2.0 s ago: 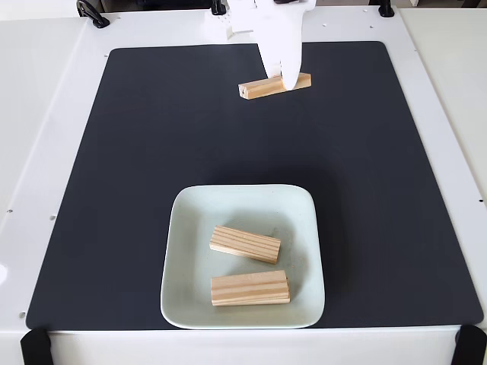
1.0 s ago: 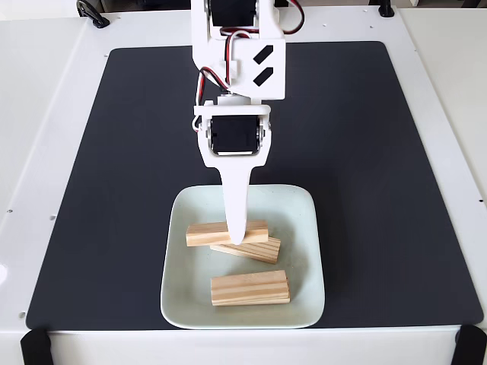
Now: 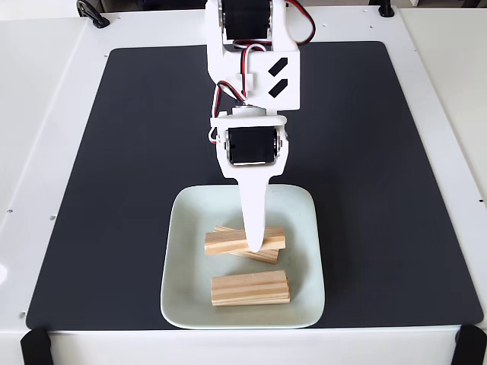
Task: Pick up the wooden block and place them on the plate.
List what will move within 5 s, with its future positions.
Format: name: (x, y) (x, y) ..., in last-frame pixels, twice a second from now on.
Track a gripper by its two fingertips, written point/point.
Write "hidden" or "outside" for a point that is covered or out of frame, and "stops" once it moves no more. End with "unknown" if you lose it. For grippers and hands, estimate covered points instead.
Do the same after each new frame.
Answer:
wooden block: (245, 241) (243, 265) (242, 271) stops
gripper: (253, 238)/(253, 243) (252, 228)/(253, 247) (252, 227)/(253, 250) (261, 196)/(261, 196) (280, 83)/(280, 83) outside outside outside outside (239, 48)/(239, 47) (241, 83)/(241, 83)

